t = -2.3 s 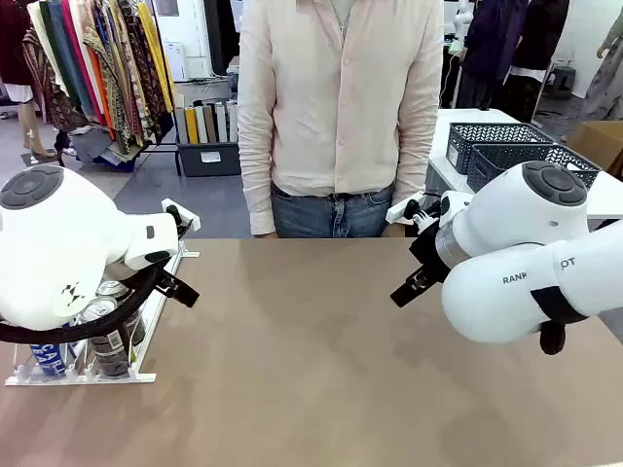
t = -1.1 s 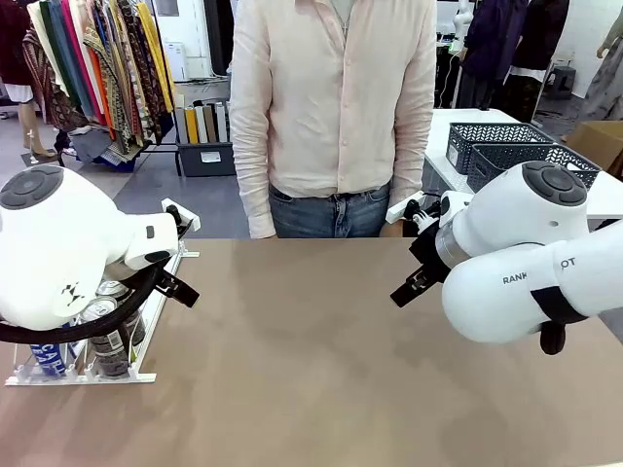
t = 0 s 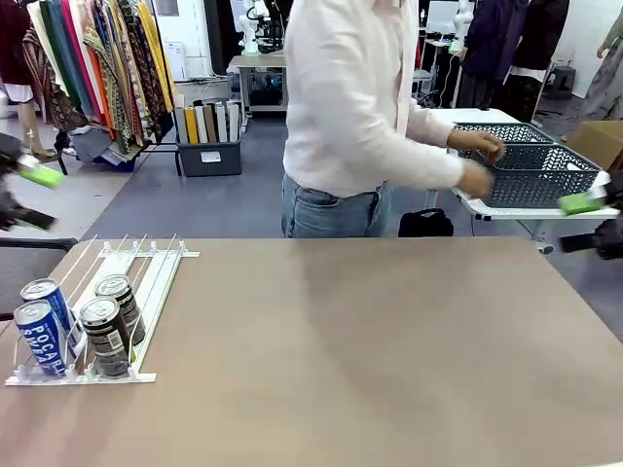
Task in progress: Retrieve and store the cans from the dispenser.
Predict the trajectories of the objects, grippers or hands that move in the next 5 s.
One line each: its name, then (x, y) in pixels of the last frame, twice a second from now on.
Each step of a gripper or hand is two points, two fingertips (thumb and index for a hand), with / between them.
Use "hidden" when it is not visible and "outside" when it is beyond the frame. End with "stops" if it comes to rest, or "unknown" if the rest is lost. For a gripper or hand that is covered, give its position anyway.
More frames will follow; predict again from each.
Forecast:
dark gray plastic basket: (533, 175) (538, 189) (532, 214) (494, 274) (490, 285) stops
hand on the left: (487, 174)/(492, 186) (498, 177)/(507, 189) (490, 188)/(500, 203) (424, 222)/(422, 251) (428, 231)/(421, 259) (347, 219)/(344, 236) (276, 240)/(271, 253) (256, 246)/(250, 259) (250, 244)/(244, 257) (271, 245)/(266, 258) (289, 247)/(283, 259)
hand on the right: (489, 154)/(499, 159) (505, 156)/(523, 158) (517, 169)/(538, 170) (513, 218)/(527, 224) (515, 226)/(538, 238) (412, 224)/(423, 234) (360, 232)/(368, 244) (366, 235)/(373, 248) (365, 234)/(372, 248) (375, 237)/(382, 250) (389, 239)/(395, 252)
robot's left gripper: (59, 187)/(56, 226) outside outside (7, 188)/outside (76, 246)/(28, 251) (58, 258)/(11, 255) (66, 297)/(12, 293) (100, 350)/(43, 347) (129, 354)/(72, 352) (129, 341)/(73, 338) (129, 321)/(74, 320)
robot's right gripper: (563, 246)/(564, 205) outside (621, 252)/outside stops

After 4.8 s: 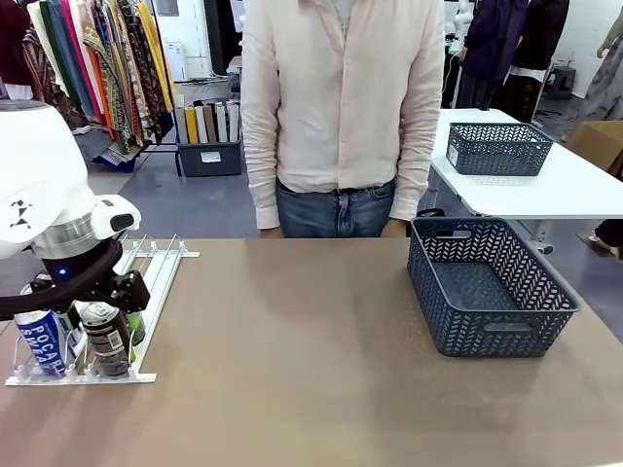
black Pepsi can: (106, 337) (106, 337) (106, 337) (105, 337) (78, 292) (80, 257) (112, 247) (145, 236) (303, 247) (339, 305) (333, 327)
black Pepsi can: (121, 309) (121, 309) (121, 309) (121, 309) (117, 320) (112, 329) (110, 333) stops
hand on the left: (284, 246)/(278, 259) (296, 248)/(290, 260) (297, 249)/(292, 261) (294, 249)/(288, 261) (292, 248)/(287, 260) (290, 248)/(285, 260) (289, 249)/(284, 260) (287, 249)/(282, 261) outside outside (288, 249)/(282, 261)
hand on the right: (382, 238)/(388, 251) (399, 240)/(406, 253) (400, 240)/(407, 253) (395, 241)/(401, 254) (394, 241)/(400, 254) stops
robot's left gripper: (133, 326)/(79, 324) (128, 323)/(73, 321) (130, 326)/(81, 325) (124, 326)/(88, 325) (101, 289)/(63, 290) (67, 232)/(28, 239) (70, 237)/(31, 243) (171, 219)/(131, 222) (342, 229)/(305, 224) (362, 308)/(328, 297) (352, 318)/(320, 308)

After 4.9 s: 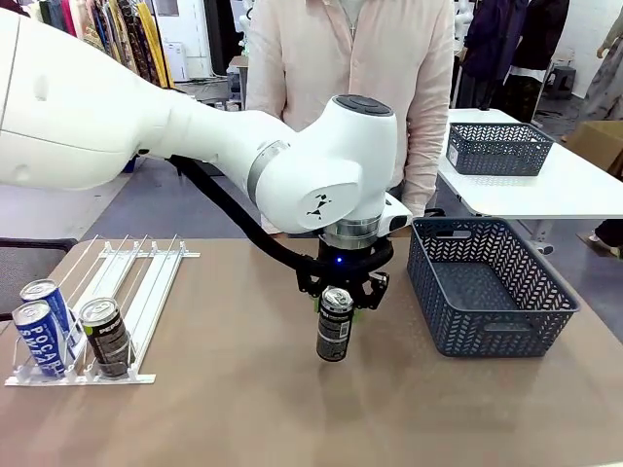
black Pepsi can: (334, 325) (329, 335) (329, 335) (329, 335) (329, 335) (331, 324) (400, 261) (469, 261) (484, 286) stops
hand on the left: (288, 249)/(282, 261) (287, 249)/(282, 261) (287, 248)/(282, 260) (300, 238)/(294, 250) (331, 249)/(335, 260) (329, 289)/(351, 281) (386, 244)/(410, 230) (452, 250)/(488, 242) (412, 274)/(444, 273) (321, 258)/(330, 266) (265, 249)/(259, 261)
hand on the right: (390, 241)/(396, 254) (389, 241)/(395, 254) (388, 241)/(394, 254) (388, 241)/(394, 254) (391, 240)/(397, 253) (393, 236)/(399, 249) (396, 235)/(402, 248) (399, 237)/(405, 249) (389, 237)/(395, 249) (373, 237)/(379, 250) (363, 238)/(369, 250)
robot's left gripper: (354, 318)/(322, 308) (350, 321)/(314, 311) (355, 309)/(306, 296) (284, 227)/(233, 233) (46, 202)/(23, 251) outside outside outside (57, 219)/(26, 261) (89, 274)/(43, 267) (89, 280)/(43, 273)

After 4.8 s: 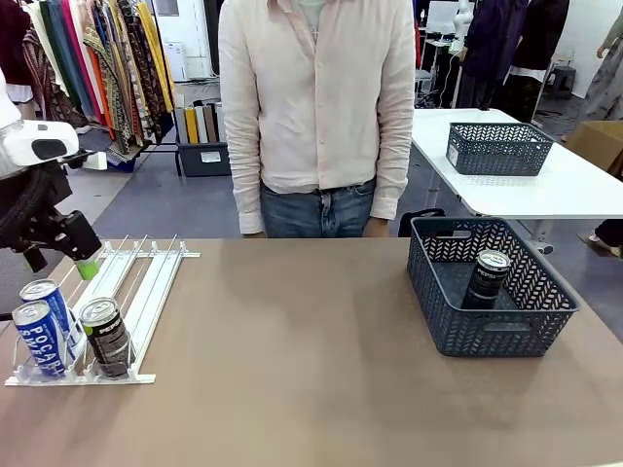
black Pepsi can: (107, 338) (107, 338) (107, 338) (107, 338) (108, 338) (104, 329) (83, 287) (62, 245) (110, 233) (205, 241) (300, 249)
hand on the left: (267, 249)/(261, 261) (261, 248)/(256, 260) (256, 247)/(250, 260) (267, 248)/(262, 260) (290, 249)/(284, 261) (306, 250)/(300, 262) (299, 251)/(293, 263) (291, 252)/(285, 263) (285, 250)/(279, 262) (280, 248)/(275, 260) (275, 245)/(270, 257)
hand on the right: (363, 237)/(370, 250) (362, 238)/(369, 251) (361, 239)/(367, 252) (375, 239)/(382, 252) (400, 238)/(407, 251) (418, 238)/(425, 250) (409, 240)/(416, 252) (401, 242)/(407, 254) (398, 241)/(403, 252) (398, 237)/(404, 248) (399, 232)/(405, 243)
robot's left gripper: (90, 276)/(44, 268) (98, 283)/(49, 279) (121, 326)/(67, 326) (135, 332)/(82, 331) (134, 332)/(81, 331) (125, 332)/(89, 332) (123, 326)/(88, 327) (89, 244)/(51, 245) (70, 224)/(30, 227) (119, 232)/(81, 236) (317, 235)/(281, 234)

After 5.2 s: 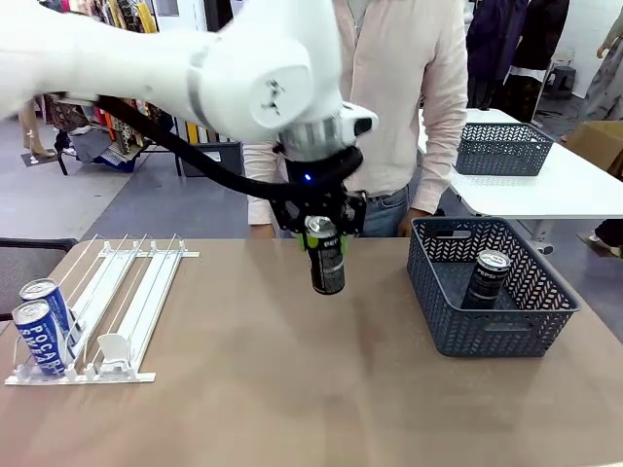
black Pepsi can: (324, 255) (318, 293) (307, 317) (313, 326) (311, 321) (312, 321) (312, 321) (312, 321) (364, 277) (450, 232) (462, 261)
hand on the left: (274, 243)/(269, 257) (278, 244)/(272, 257) (282, 246)/(276, 258) (282, 247)/(276, 259) (281, 247)/(275, 259) (279, 246)/(274, 258) (289, 234)/(282, 245) (320, 280)/(314, 300) (369, 258)/(373, 264) (438, 226)/(461, 212) (411, 244)/(434, 238)
hand on the right: (398, 233)/(404, 243) (411, 238)/(418, 250) (410, 238)/(417, 251) (410, 238)/(417, 251) (410, 238)/(417, 251) (410, 238)/(417, 251) (410, 238)/(417, 251) (408, 236)/(415, 248) (404, 233)/(411, 245) (403, 233)/(409, 246) (399, 235)/(406, 247)
robot's left gripper: (342, 250)/(307, 247) (333, 291)/(301, 285) (325, 310)/(293, 303) (330, 322)/(299, 315) (327, 319)/(296, 313) (331, 312)/(287, 303) (280, 225)/(233, 235) (106, 174)/(95, 225) (54, 196)/(54, 252) (61, 191)/(60, 246) (61, 191)/(59, 247)

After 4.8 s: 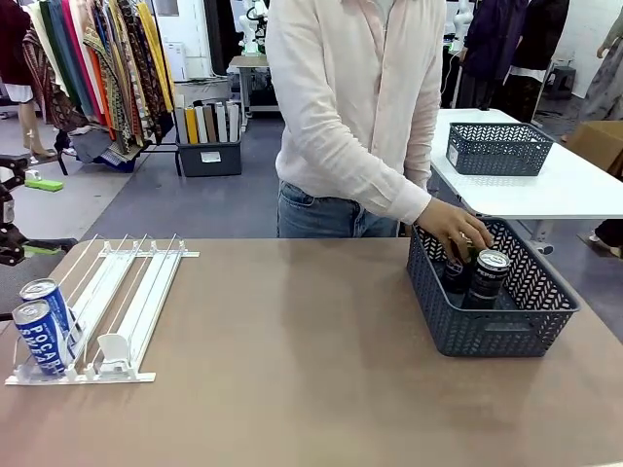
dark gray plastic basket: (490, 287) (490, 287) (490, 287) (490, 287) (498, 267) (512, 234) (527, 200) (539, 176) stops
black Pepsi can: (485, 285) (485, 285) (485, 285) (485, 285) (495, 264) (513, 228) (530, 192) (523, 166) stops
black Pepsi can: (462, 261) (462, 261) (462, 261) (462, 261) (472, 244) (487, 216) (503, 187) (544, 166) stops
blue Pocari Sweat can: (42, 338) (42, 338) (42, 338) (42, 338) (42, 338) (42, 338) (42, 338) (42, 338) (43, 337) (43, 337) (22, 301)
blue Pocari Sweat can: (52, 316) (52, 316) (52, 316) (52, 316) (52, 316) (52, 316) (52, 316) (52, 316) (52, 316) (52, 316) (43, 329)
hand on the left: (453, 259)/(486, 246) (349, 221)/(356, 225) (283, 228)/(278, 240) (271, 237)/(265, 250) (323, 220)/(321, 232) (404, 197)/(410, 209) (486, 174)/(499, 186) (540, 157)/(556, 167) (535, 166)/(550, 175) (335, 239)/(329, 252) (304, 242)/(298, 255)
hand on the right: (402, 234)/(409, 246) (394, 235)/(401, 248) (380, 237)/(386, 250) (379, 234)/(386, 245) (406, 215)/(415, 222) (444, 187)/(454, 191) (482, 160)/(493, 159) (497, 145)/(507, 143) (494, 148)/(505, 143) (390, 231)/(397, 237) (379, 233)/(385, 243)
robot's left gripper: (61, 191)/(59, 247) (69, 219)/(49, 266) outside outside (4, 323)/outside (44, 306)/outside (64, 324)/(8, 331) (70, 328)/(16, 333) (58, 333)/(23, 335) (57, 332)/(24, 335) (3, 281)/outside

